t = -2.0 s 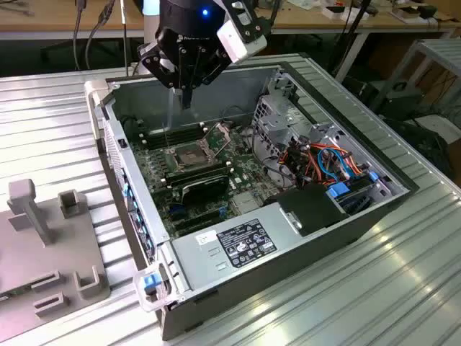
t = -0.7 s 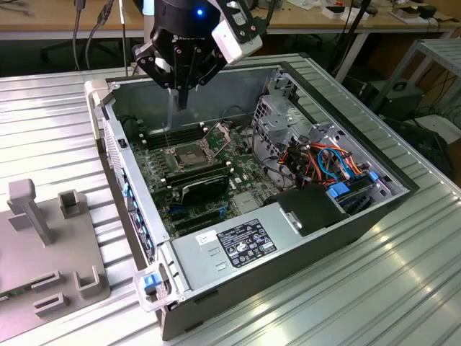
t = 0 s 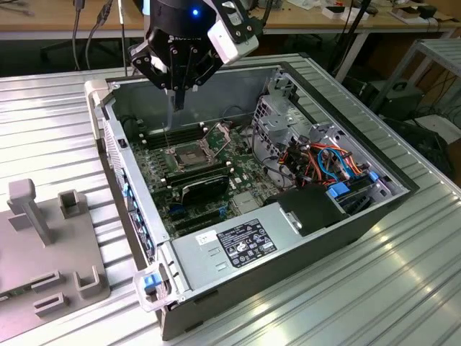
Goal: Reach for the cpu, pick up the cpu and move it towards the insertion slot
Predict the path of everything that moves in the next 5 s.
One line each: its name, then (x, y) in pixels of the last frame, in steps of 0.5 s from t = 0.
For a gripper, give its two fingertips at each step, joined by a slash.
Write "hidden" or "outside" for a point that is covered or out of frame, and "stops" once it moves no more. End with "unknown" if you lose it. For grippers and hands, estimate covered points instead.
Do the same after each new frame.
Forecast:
gripper: (178, 115)/(177, 115) (176, 115)/(175, 115) (174, 115)/(174, 115) (172, 116)/(171, 116) (170, 116)/(170, 116) (167, 117)/(166, 117) (163, 118)/(162, 118) (160, 118)/(159, 118) (157, 119)/(157, 119) (153, 120)/(153, 120) (150, 121)/(150, 121)

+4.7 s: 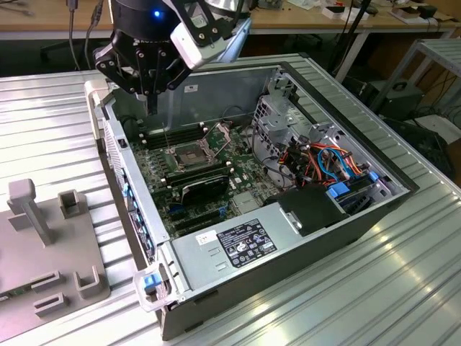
gripper: (152, 120)/(151, 120) (149, 121)/(148, 121) (146, 121)/(145, 122) (143, 122)/(142, 122) (140, 123)/(139, 123) (137, 123)/(136, 123) (133, 124)/(133, 124) (130, 125)/(130, 125) (126, 126)/(126, 126) (123, 126)/(122, 126) (120, 127)/(120, 127)

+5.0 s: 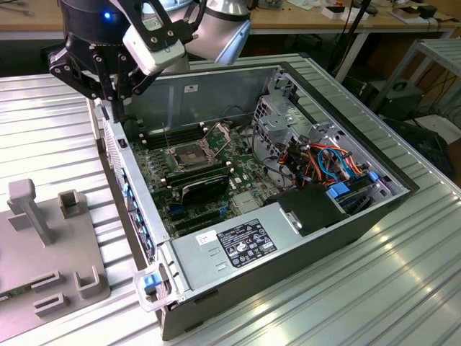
gripper: (120, 127)/(120, 127) (115, 128)/(115, 128) (112, 129)/(112, 129) (108, 130)/(107, 130) (106, 130)/(105, 130) (102, 131)/(101, 131) (99, 132)/(98, 132) (96, 132)/(96, 132) (92, 133)/(92, 133) (89, 134)/(88, 134) (86, 134)/(85, 134)

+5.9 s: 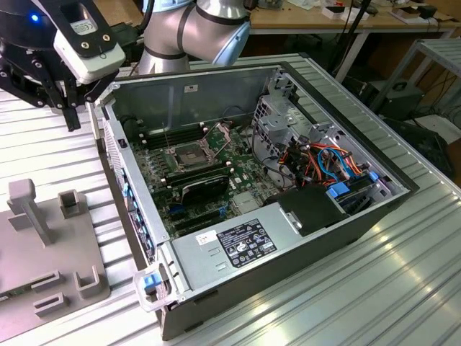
gripper: (76, 136)/(76, 136) (70, 138)/(70, 138) (66, 139)/(65, 139) (61, 140)/(61, 140) (55, 141)/(55, 141) (49, 142)/(48, 142) (42, 144)/(42, 144) (37, 145)/(37, 145) (31, 146)/(30, 146) (24, 148)/(23, 148) (15, 155)/(15, 155)

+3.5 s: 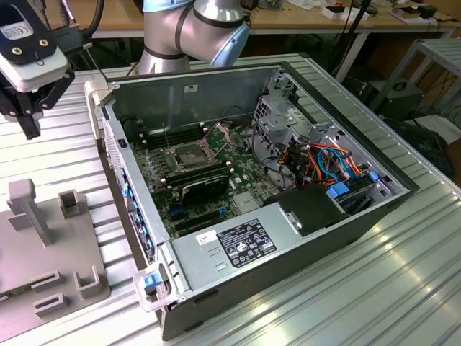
gripper: (37, 145)/(37, 145) (31, 146)/(30, 146) (24, 148)/(23, 148) (15, 155)/(15, 155) (9, 159)/(8, 159) (2, 162)/(2, 162) outside outside outside outside outside

